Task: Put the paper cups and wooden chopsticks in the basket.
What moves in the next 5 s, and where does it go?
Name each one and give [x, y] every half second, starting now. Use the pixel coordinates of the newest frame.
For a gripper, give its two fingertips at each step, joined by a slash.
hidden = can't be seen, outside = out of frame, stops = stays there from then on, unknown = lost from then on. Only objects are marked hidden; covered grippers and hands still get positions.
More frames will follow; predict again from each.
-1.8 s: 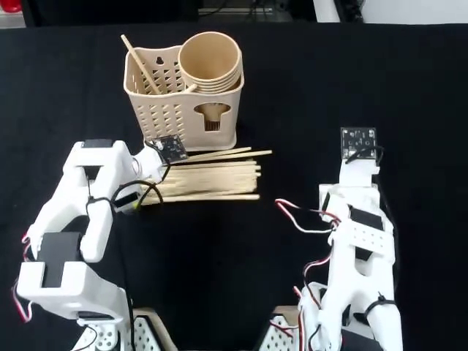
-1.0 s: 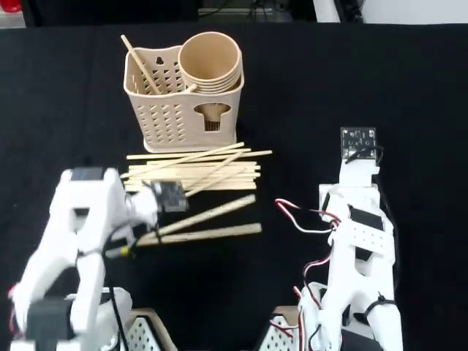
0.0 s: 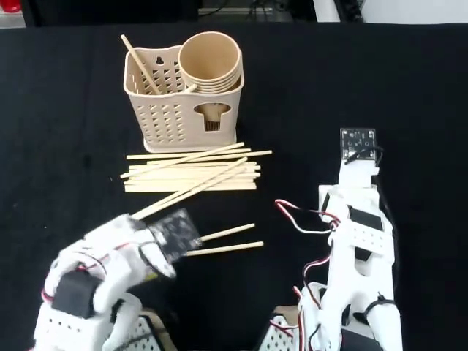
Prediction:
wooden chopstick: [195, 253] [195, 253] [195, 253] [193, 251] [180, 239] [171, 230] [165, 206] [139, 103] [116, 37] [141, 56] [146, 67]
wooden chopstick: [190, 242] [190, 242] [190, 242] [190, 243] [182, 233] [178, 227] stops
left gripper: [151, 276]/[140, 260] [218, 262]/[210, 240] [252, 246]/[246, 222] [252, 244]/[248, 226] [243, 238]/[241, 227] [236, 231]/[235, 225] [220, 193]/[217, 189] [151, 60]/[142, 60] [94, 3]/[82, 3] [143, 28]/[132, 27] [188, 104]/[168, 94]
right gripper: [344, 219]/[355, 219] [350, 222]/[362, 224] [360, 226]/[371, 230] stops

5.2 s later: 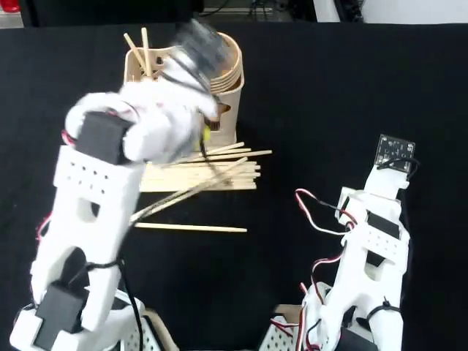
wooden chopstick: [178, 227] [178, 227] [178, 227] [177, 224] [176, 222] hidden hidden [131, 49] [145, 58] [159, 67] [170, 74]
left gripper: [206, 135]/[183, 121] [215, 204]/[205, 185] [229, 241]/[226, 218] [231, 242]/[230, 225] [234, 243]/[234, 233] [223, 182]/[219, 175] [177, 88]/[169, 85] [127, 1]/[116, 1] [149, 23]/[135, 21] [173, 72]/[152, 66] [201, 129]/[176, 117]

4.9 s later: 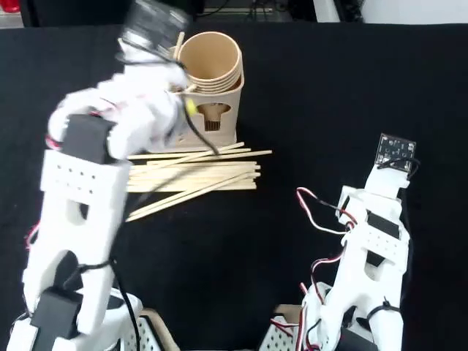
wooden chopstick: [191, 192] [191, 192] [191, 192] [191, 192] [193, 201] [196, 211] [196, 218] [196, 224] [196, 229] stops
wooden chopstick: [187, 198] [187, 198] [187, 198] [187, 198] [193, 206] [199, 215] [200, 220] [201, 225] [202, 230] stops
wooden chopstick: [191, 188] [191, 188] [191, 188] [191, 188] [190, 194] [191, 206] [190, 210] [190, 213] stops
wooden chopstick: [190, 184] [190, 184] [190, 184] [190, 184] [189, 189] [188, 199] [186, 204] [184, 208] [182, 211] stops
wooden chopstick: [195, 169] [195, 169] [195, 169] [195, 169] [193, 172] [193, 177] [191, 166] [186, 139] [173, 104] [135, 46] [132, 38]
wooden chopstick: [195, 176] [195, 176] [195, 176] [195, 176] [194, 178] [194, 182] [192, 171] [187, 146] [171, 117] [118, 94] [104, 154]
wooden chopstick: [190, 181] [190, 181] [190, 181] [190, 181] [192, 183] [194, 189] [210, 190] [250, 194] [282, 197] stops
left gripper: [192, 111]/[165, 101] [233, 192]/[216, 174] [244, 188]/[228, 169] [247, 185]/[231, 162] [244, 184]/[236, 170] [241, 180]/[236, 172] [234, 155]/[228, 148] [219, 108]/[209, 104] [189, 56]/[177, 55] [119, 0]/[106, 0] [117, 0]/[107, 0]

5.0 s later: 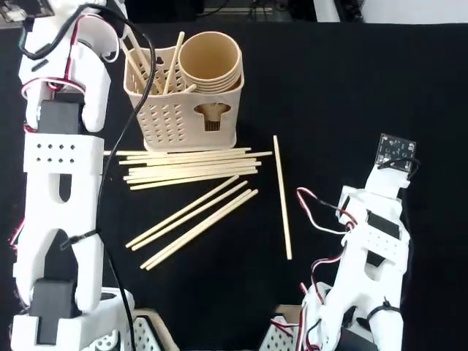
wooden chopstick: [132, 38] [140, 50] [144, 66] [145, 74] stops
wooden chopstick: [104, 154] [104, 154] [104, 154] [104, 154] [104, 154] [104, 154] [103, 155] [100, 163] [97, 172] [79, 157] [51, 129]
left gripper: [117, 0]/[107, 0] [127, 9]/[118, 9] [124, 8]/[102, 10] [68, 36]/[43, 39] [33, 141]/[11, 145] [43, 151]/[22, 158] [50, 149]/[33, 160] [54, 148]/[42, 157] [57, 147]/[50, 153] [41, 124]/[36, 130] [12, 88]/[6, 94]

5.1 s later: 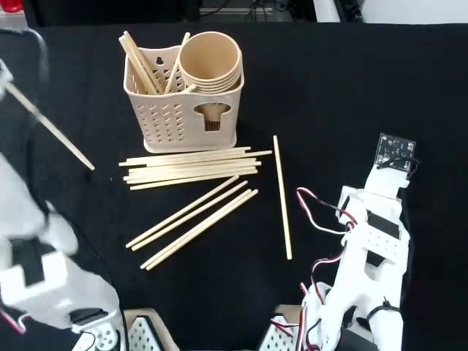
wooden chopstick: [45, 123] [99, 53] [134, 43] [147, 58] [147, 70] stops
wooden chopstick: [282, 197] [282, 197] [282, 197] [282, 197] [282, 197] [282, 197] [282, 197] [282, 197] [293, 196] [321, 202] [326, 208]
left gripper: [6, 80]/[0, 86] [61, 2]/[53, 7] [113, 5]/[106, 6] [136, 19]/[124, 21] [137, 50]/[117, 49] [130, 102]/[107, 102] [123, 153]/[97, 154] [122, 195]/[95, 197] [127, 210]/[101, 214] stops
right gripper: [358, 224]/[370, 227] [358, 224]/[370, 227] [358, 224]/[370, 227] [358, 224]/[370, 227] [348, 220]/[361, 223] [321, 212]/[337, 211] [295, 204]/[313, 199] [279, 199]/[294, 194] [290, 199]/[298, 196] [318, 203]/[326, 201] [313, 192]/[329, 188]

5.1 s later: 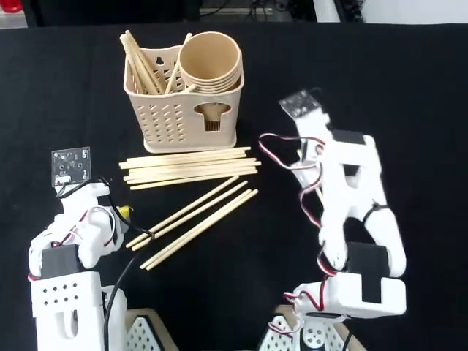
wooden chopstick: [326, 208] hidden hidden hidden [345, 196] [232, 99] [181, 57] [157, 58] [156, 70] [160, 73] [160, 73]
left gripper: [127, 212]/[101, 216] [127, 212]/[101, 216] [127, 212]/[101, 216] [127, 212]/[101, 216] [127, 212]/[101, 216] [127, 212]/[101, 216] [127, 212]/[101, 216] [127, 212]/[101, 216] [131, 210]/[106, 213] [171, 209]/[147, 205] [232, 210]/[211, 196]
right gripper: [311, 189]/[328, 184] [303, 175]/[317, 171] [316, 168]/[329, 165] [330, 162]/[340, 159] [327, 141]/[336, 139] [223, 52]/[234, 48] [181, 12]/[192, 10] [164, 24]/[192, 15] [197, 34]/[236, 21] [274, 95]/[309, 89] [360, 201]/[388, 206]

